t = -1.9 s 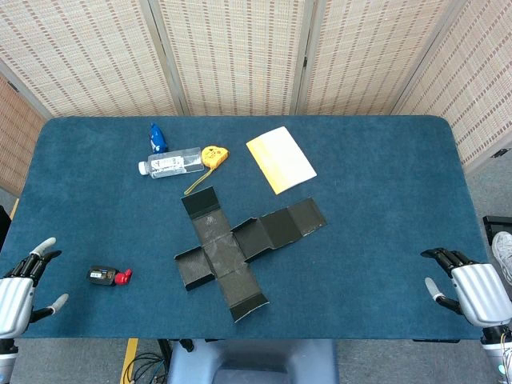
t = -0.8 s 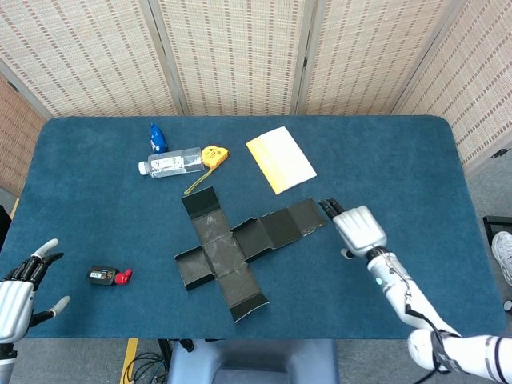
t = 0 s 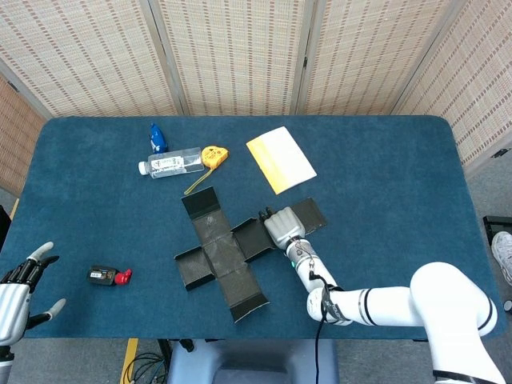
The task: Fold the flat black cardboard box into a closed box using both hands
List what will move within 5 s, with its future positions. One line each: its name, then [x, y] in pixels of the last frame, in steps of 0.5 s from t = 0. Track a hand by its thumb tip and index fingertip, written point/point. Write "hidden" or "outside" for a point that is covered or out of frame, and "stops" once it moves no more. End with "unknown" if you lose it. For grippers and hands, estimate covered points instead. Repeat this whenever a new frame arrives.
left robot hand: [65, 301]/[52, 244] [65, 302]/[52, 245] [60, 303]/[46, 246] [72, 279]/[68, 232] [119, 265]/[125, 215] [143, 261]/[155, 210] [155, 263]/[169, 211] [167, 264]/[182, 211] [172, 263]/[186, 210] [180, 267]/[191, 210] [190, 270]/[199, 211]
right robot hand: [278, 243]/[260, 214] [272, 241]/[256, 213] [268, 237]/[254, 213] [266, 235]/[255, 215] [265, 233]/[253, 213] [265, 233]/[253, 213] [265, 234]/[254, 213] [265, 234]/[253, 213] [264, 233]/[252, 213] [261, 233]/[249, 212] [251, 237]/[239, 214]

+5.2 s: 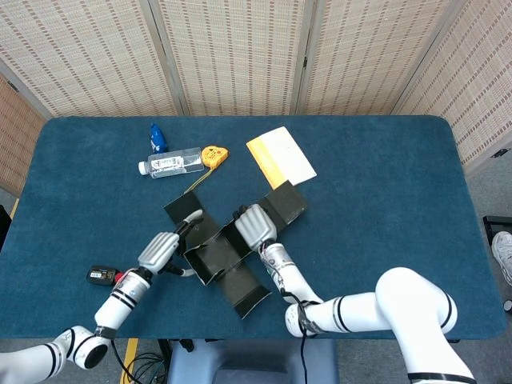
black cardboard box: [234, 244] [223, 244] [217, 243] [215, 244] [214, 242] [214, 241] [215, 241] [213, 243] [209, 241] [200, 229] [193, 214]
left robot hand: [194, 271]/[202, 211] [202, 274]/[206, 215] [202, 276]/[207, 218] [202, 279]/[206, 221] [202, 280]/[203, 224] [203, 277]/[203, 226] [205, 275]/[203, 233] [204, 276]/[201, 236] [197, 272]/[196, 234] [185, 259]/[182, 223] [175, 245]/[168, 213]
right robot hand: [246, 238]/[234, 214] [233, 244]/[219, 220] [225, 252]/[208, 229] [220, 255]/[202, 233] [218, 255]/[199, 234] [220, 253]/[200, 231] [223, 252]/[202, 227] [228, 253]/[202, 223] [242, 250]/[205, 212] [269, 244]/[240, 199] [276, 242]/[257, 195]

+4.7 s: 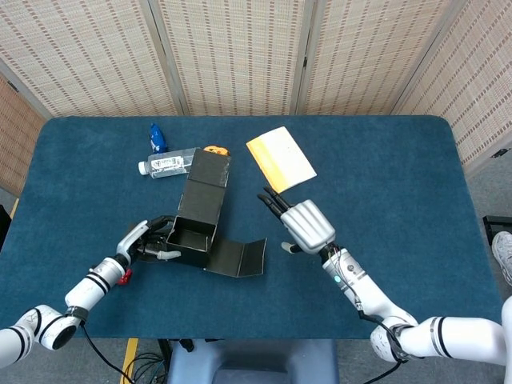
black cardboard box: [197, 223] [190, 207] [187, 200] [187, 204] [194, 212] [197, 225] [197, 230] [195, 235] [194, 237] stops
left robot hand: [180, 254]/[175, 218] [172, 239]/[163, 209] [171, 233]/[160, 203] [175, 239]/[165, 206] [182, 252]/[176, 214] [189, 263]/[184, 223] [191, 269]/[187, 228] [194, 275]/[189, 232] [196, 279]/[190, 235] [196, 281]/[191, 237] [197, 283]/[193, 239]
right robot hand: [282, 245]/[258, 196] [272, 241]/[257, 194] [255, 241]/[239, 194] [236, 238]/[218, 192] [222, 238]/[200, 198] [222, 250]/[195, 220] [220, 257]/[194, 233] [220, 261]/[195, 240] [219, 266]/[194, 247] [218, 271]/[195, 255] [218, 275]/[197, 262]

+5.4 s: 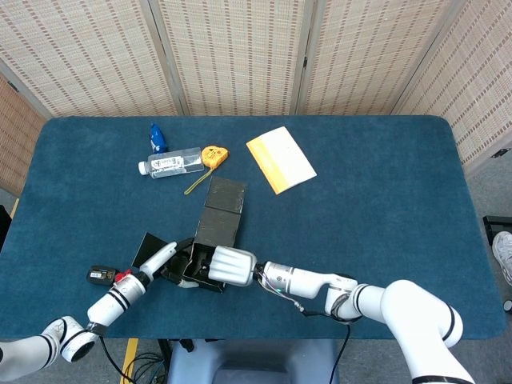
black cardboard box: [198, 241] [197, 240] [199, 241] [202, 241] [204, 242] [206, 242] [210, 236] stops
left robot hand: [198, 284]/[195, 239] [198, 283]/[194, 238] [198, 283]/[196, 238] [199, 284]/[199, 238] [200, 285]/[201, 239] [200, 286]/[202, 240] [200, 283]/[204, 230] [193, 281]/[198, 223] [179, 275]/[181, 214] [172, 270]/[171, 207] [168, 268]/[166, 204]
right robot hand: [219, 279]/[200, 270] [218, 279]/[202, 271] [221, 280]/[205, 271] [224, 281]/[209, 272] [226, 283]/[211, 275] [226, 285]/[213, 276] [231, 270]/[212, 254] [242, 257]/[217, 231] [260, 284]/[249, 238] [252, 295]/[256, 243] [230, 292]/[244, 245]

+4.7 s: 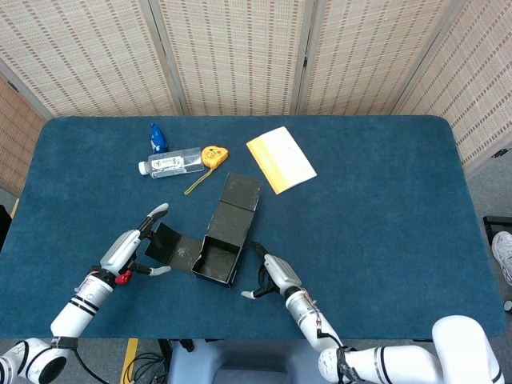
black cardboard box: [211, 235] [208, 235] [201, 228] [198, 226] [193, 222] [209, 202] [225, 186] [222, 195] [220, 203] [216, 205] [214, 206]
left robot hand: [170, 268]/[168, 205] [167, 267]/[164, 204] [164, 269]/[162, 206] [165, 270]/[162, 207] [159, 267]/[156, 205] [135, 239]/[115, 176] [132, 229]/[104, 171] [165, 232]/[139, 171] [176, 230]/[152, 162] [180, 242]/[179, 169] [185, 254]/[207, 201]
right robot hand: [242, 293]/[251, 242] [222, 291]/[239, 247] [222, 277]/[236, 231] [219, 279]/[232, 234] [214, 270]/[227, 230] [222, 251]/[239, 212] [238, 238]/[264, 204] [234, 249]/[259, 214] [227, 258]/[251, 222] [224, 263]/[244, 223] [224, 262]/[240, 220]

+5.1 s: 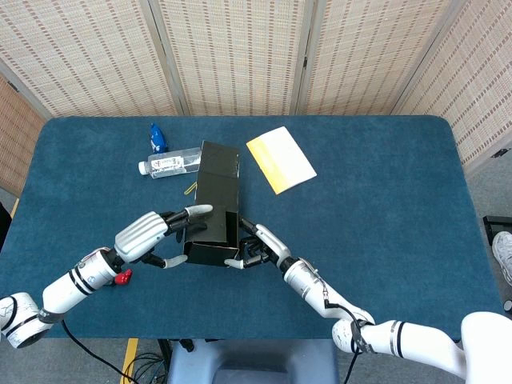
black cardboard box: [214, 206] [214, 208] [212, 210] [222, 209] [233, 216] [232, 231] [229, 234] [228, 233] [232, 232] [227, 230] [209, 223]
left robot hand: [186, 257]/[212, 208] [192, 259]/[219, 233] [192, 263]/[206, 242] [188, 257]/[208, 233] [176, 250]/[203, 210] [155, 250]/[175, 198] [137, 251]/[142, 192] [141, 256]/[148, 201] [143, 258]/[150, 204] [141, 262]/[147, 206] [141, 263]/[147, 209]
right robot hand: [225, 262]/[240, 219] [225, 264]/[238, 221] [223, 267]/[234, 223] [226, 262]/[239, 224] [234, 250]/[249, 227] [240, 248]/[257, 225] [237, 238]/[256, 214] [235, 236]/[256, 207] [252, 259]/[266, 219] [241, 265]/[253, 224] [227, 248]/[236, 202]

